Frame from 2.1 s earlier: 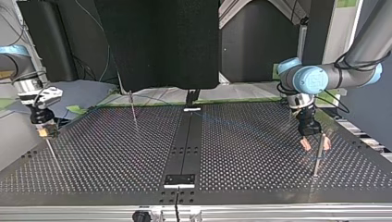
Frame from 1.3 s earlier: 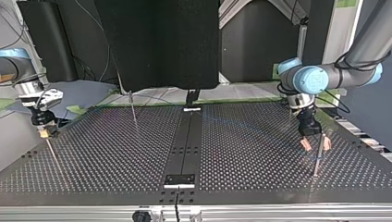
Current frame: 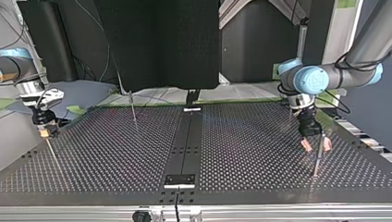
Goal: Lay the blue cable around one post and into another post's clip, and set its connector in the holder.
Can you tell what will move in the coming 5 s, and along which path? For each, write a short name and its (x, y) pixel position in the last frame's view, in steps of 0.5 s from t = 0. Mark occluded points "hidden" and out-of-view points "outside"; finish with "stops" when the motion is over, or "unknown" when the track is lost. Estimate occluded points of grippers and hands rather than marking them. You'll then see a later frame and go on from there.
robot's left gripper: (314, 142) (315, 143) (315, 143) (315, 143) (315, 143) (315, 142) (312, 136) (308, 134) (309, 131) (311, 126) (308, 117)

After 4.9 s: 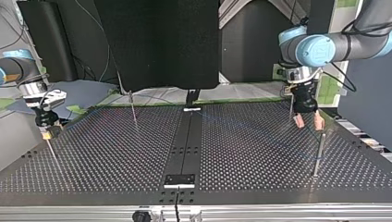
robot's left gripper: (307, 120) (320, 119) (350, 132) (339, 128) (331, 120) (326, 115) (324, 115) (324, 115) (323, 115) (322, 114) (305, 107)

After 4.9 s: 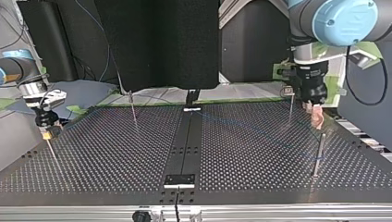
robot's left gripper: (312, 109) (266, 94) (247, 72) (232, 48) (220, 42) (221, 48) (219, 52) (219, 58) (225, 59) (225, 59) (227, 56)

